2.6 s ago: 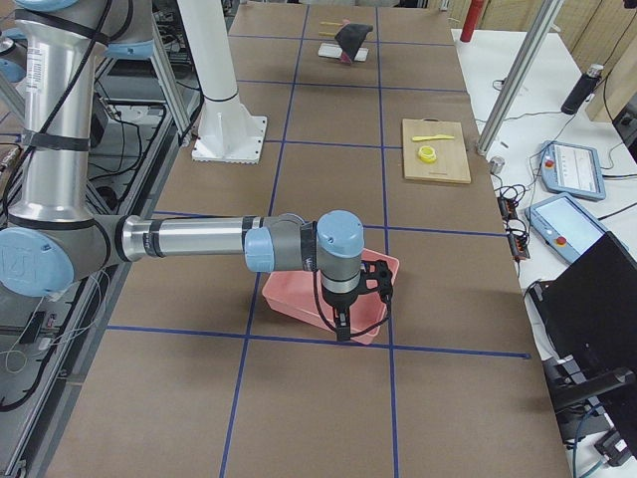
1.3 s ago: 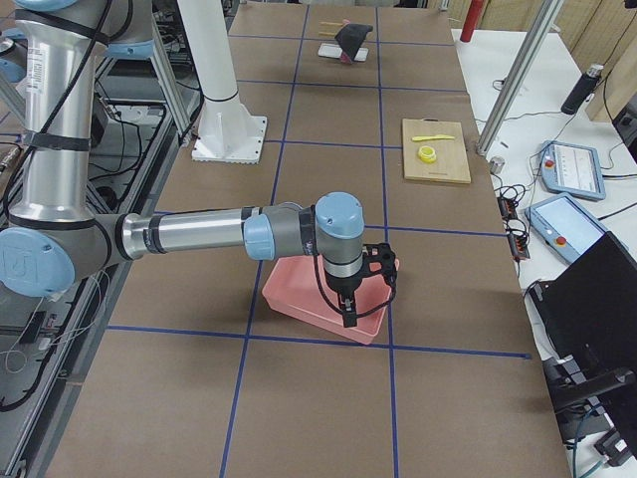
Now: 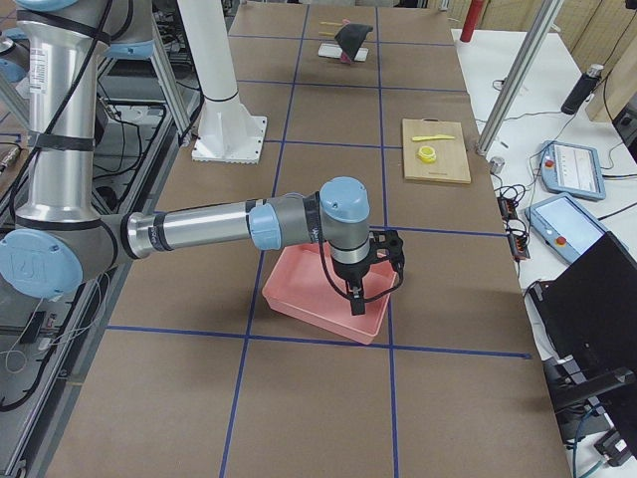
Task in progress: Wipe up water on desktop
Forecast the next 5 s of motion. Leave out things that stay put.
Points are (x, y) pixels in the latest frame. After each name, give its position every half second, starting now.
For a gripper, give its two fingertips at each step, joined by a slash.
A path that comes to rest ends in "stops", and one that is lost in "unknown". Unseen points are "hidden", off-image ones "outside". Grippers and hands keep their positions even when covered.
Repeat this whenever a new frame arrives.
dark gray and pink cloth: (352, 41) (352, 41) (352, 41) (352, 41) (352, 41) (353, 41) (353, 40) (354, 40) (362, 38) (369, 36) (375, 38)
robot's left gripper: outside outside/(367, 4) (369, 15)/(367, 20) (369, 21)/(367, 26) (369, 24)/(367, 28) (368, 26)/(367, 29) (368, 28)/(367, 29) (368, 27)/(368, 27) (369, 25)/(369, 25) (379, 21)/(379, 21) (387, 21)/(387, 21)
robot's right gripper: (352, 278)/(358, 311) (352, 279)/(358, 312) (352, 280)/(358, 313) (351, 281)/(357, 314) (351, 282)/(357, 315) (351, 283)/(356, 316) (351, 284)/(356, 317) (351, 283)/(356, 317) (354, 277)/(360, 310) (361, 255)/(367, 286) (369, 200)/(378, 226)

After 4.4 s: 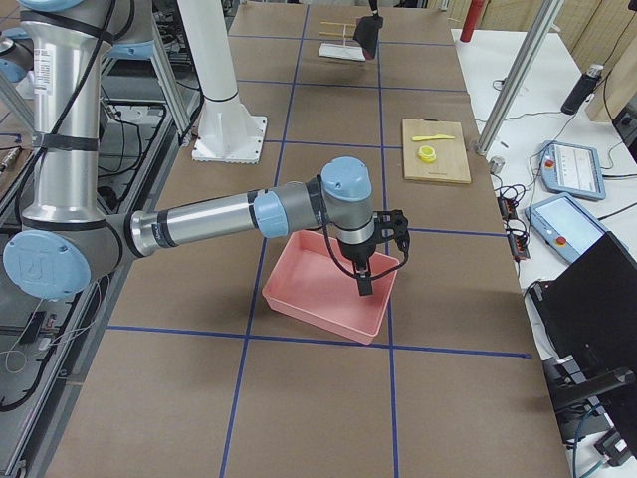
dark gray and pink cloth: (368, 36) (374, 38) (377, 45) (380, 58) (382, 71) (380, 78) (376, 84) (369, 85) stops
robot's left gripper: (378, 21)/(378, 21) (386, 20)/(386, 20) (390, 27)/(390, 26) (393, 38)/(394, 37) (397, 51)/(398, 50) (398, 56)/(399, 56) (390, 62)/(391, 62) (380, 63)/(381, 62) (376, 60)/(376, 60) stops
robot's right gripper: (360, 260)/(366, 292) (368, 208)/(377, 236) (369, 156)/(383, 177) (367, 125)/(380, 142) (360, 111)/(372, 127) (353, 102)/(363, 116) (354, 101)/(363, 115) (357, 105)/(363, 113) (359, 106)/(363, 112) (362, 108)/(362, 109) (362, 111)/(362, 111)

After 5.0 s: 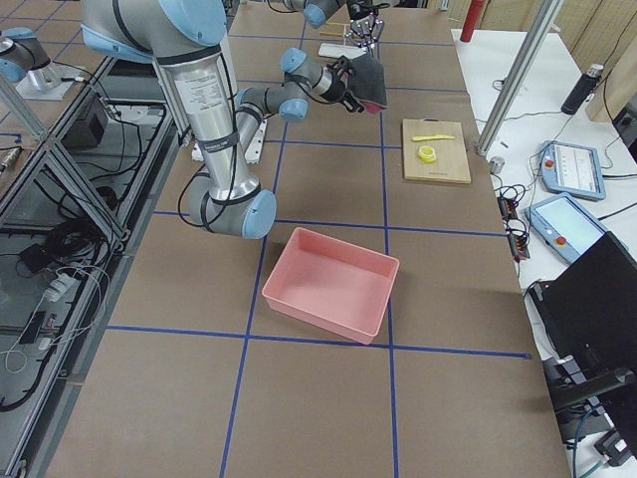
dark gray and pink cloth: (367, 82) (367, 103) (366, 123) (370, 135) (372, 142) stops
robot's left gripper: (374, 59)/(375, 59) (376, 61)/(377, 60) (381, 59)/(386, 57) (376, 56)/(396, 47) (373, 53)/(394, 45) (383, 23)/(400, 17) outside outside outside stops
robot's right gripper: (362, 111)/(362, 111) (362, 113)/(362, 113) (361, 114)/(361, 114) (360, 114)/(360, 114) (358, 123)/(359, 123) (360, 120)/(365, 128) (363, 118)/(369, 131) (370, 128)/(376, 140) (375, 140)/(377, 152) (365, 138)/(363, 151) (360, 141)/(359, 148)

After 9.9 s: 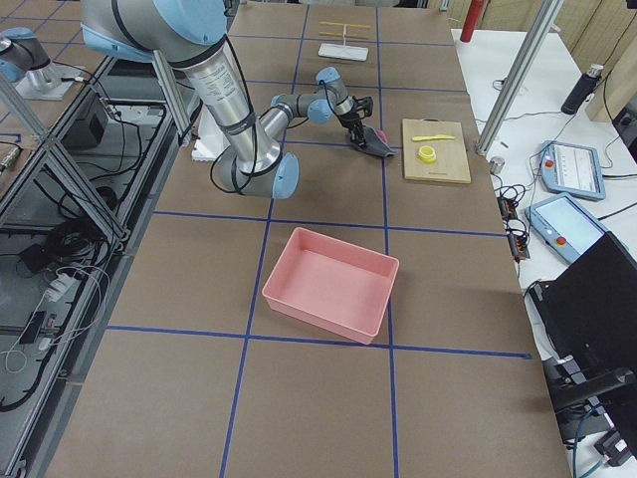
dark gray and pink cloth: (370, 141) (363, 146) (356, 150) (355, 162) (365, 186) (373, 204) (368, 186) (364, 168) (361, 159) (363, 173) (365, 187)
robot's right gripper: (365, 146)/(364, 148) (364, 135)/(364, 135) (356, 129)/(356, 129) (359, 156)/(359, 156) (376, 191)/(376, 191) (373, 199)/(373, 199) (362, 147)/(362, 147) (360, 128)/(360, 128) (366, 165)/(366, 165) (370, 204)/(370, 204) (371, 173)/(371, 173)

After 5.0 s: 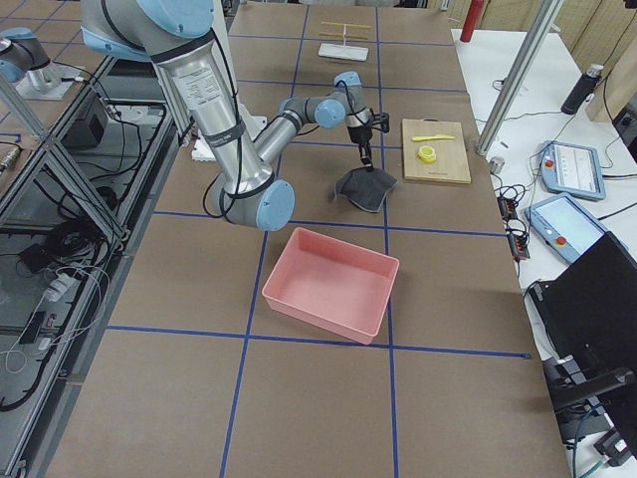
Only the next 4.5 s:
dark gray and pink cloth: (365, 187) (368, 180) (371, 172) (372, 169) (360, 192) (348, 216) (334, 259) (326, 292) stops
robot's right gripper: (371, 173)/(371, 173) (367, 124)/(367, 125) (369, 127)/(369, 127) (376, 157)/(376, 157) (381, 144)/(381, 144) (363, 180)/(363, 180) (340, 218)/(342, 220) (346, 207)/(353, 227) (351, 226)/(356, 251) (349, 282)/(351, 314)

